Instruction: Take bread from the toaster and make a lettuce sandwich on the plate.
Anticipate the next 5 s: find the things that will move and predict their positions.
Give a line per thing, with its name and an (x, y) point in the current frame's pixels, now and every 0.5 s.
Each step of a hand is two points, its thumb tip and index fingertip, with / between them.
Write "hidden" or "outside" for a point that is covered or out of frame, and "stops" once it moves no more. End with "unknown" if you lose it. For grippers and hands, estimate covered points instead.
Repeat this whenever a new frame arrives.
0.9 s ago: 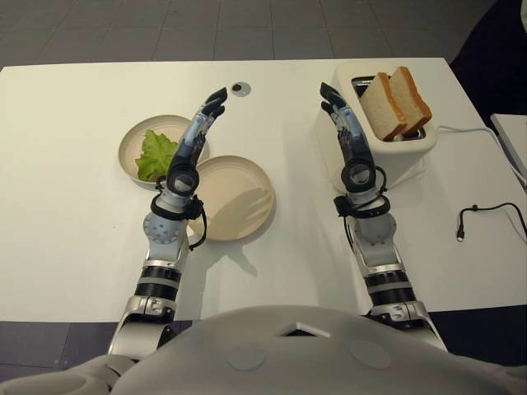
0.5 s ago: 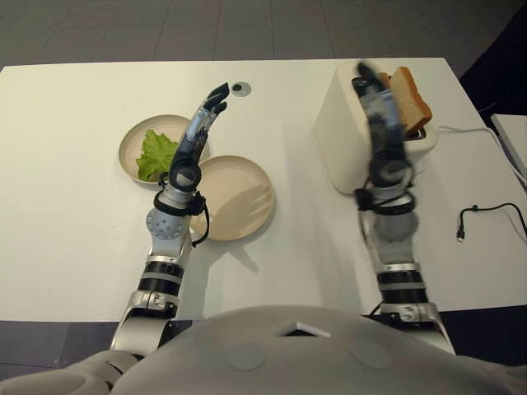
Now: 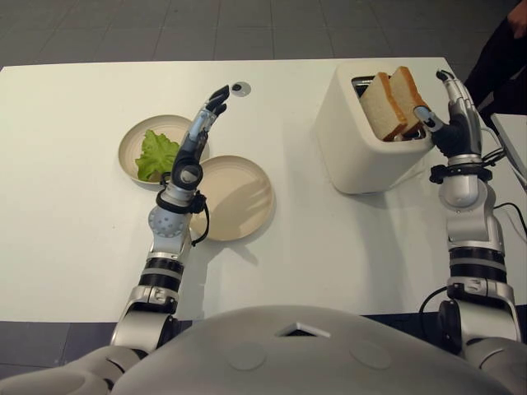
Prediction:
white bread slice: (407, 105) (420, 88) (450, 58) (275, 172) (240, 210) (239, 215) (240, 219) (241, 224) (243, 229) stops
white bread slice: (382, 109) (386, 109) (387, 108) (387, 108) (387, 108) (387, 108) (387, 108) (387, 108) (387, 108) (387, 99) (388, 88)
green lettuce leaf: (159, 156) (159, 156) (161, 157) (160, 155) (179, 155) (217, 172) (230, 185) (236, 196) (243, 207) stops
round beige plate: (227, 198) (227, 198) (227, 198) (229, 202) (237, 214) (239, 216) (240, 219) (241, 221) stops
left robot hand: (194, 136)/(228, 86) (196, 160)/(226, 86) (174, 143)/(162, 102) (167, 160)/(155, 128) (180, 164)/(179, 127) (213, 184)/(225, 141) (210, 197)/(239, 143) (197, 208)/(244, 140) (185, 219)/(249, 138) (177, 214)/(244, 131) (170, 205)/(236, 123)
right robot hand: (417, 109)/(438, 72) (430, 88)/(451, 68) (505, 88)/(512, 57) (295, 172)/(298, 150) (256, 195)/(253, 159) (293, 168)/(297, 110) (324, 152)/(339, 91) (352, 141)/(379, 81) (380, 131)/(419, 72) (402, 114)/(436, 70) (423, 95)/(447, 71)

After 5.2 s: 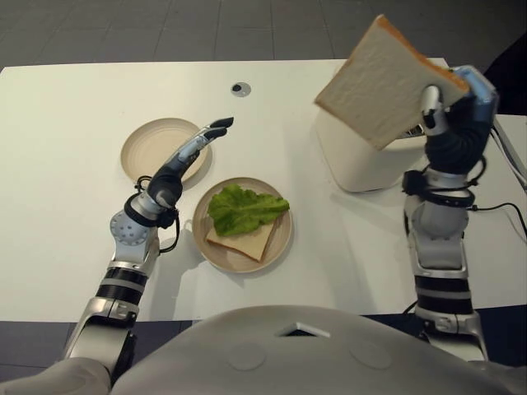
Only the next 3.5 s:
white bread slice: (243, 230) (242, 231) (244, 227) (246, 220) (254, 209) (259, 211) (260, 196) (260, 187)
white bread slice: (388, 83) (260, 194) (240, 219) (246, 207) (254, 193) (262, 199) (262, 186) (262, 178)
green lettuce leaf: (244, 209) (243, 210) (244, 206) (245, 198) (256, 188) (263, 192) (263, 179) (263, 172)
round beige plate: (242, 225) (242, 225) (244, 221) (246, 216) (252, 203) (259, 207) (259, 192) (259, 183)
left robot hand: (167, 202)/(233, 119) (155, 217)/(235, 136) (173, 245)/(251, 175) (199, 264)/(264, 211) (221, 246)/(270, 198) (227, 244)/(277, 192) (238, 249)/(264, 220) (245, 252)/(256, 236)
right robot hand: (431, 88)/(452, 71) (285, 179)/(294, 164) (256, 201)/(264, 188) (263, 190)/(271, 179) (287, 180)/(282, 172) (321, 166)/(296, 120) (291, 217)/(277, 190) (273, 247)/(265, 231)

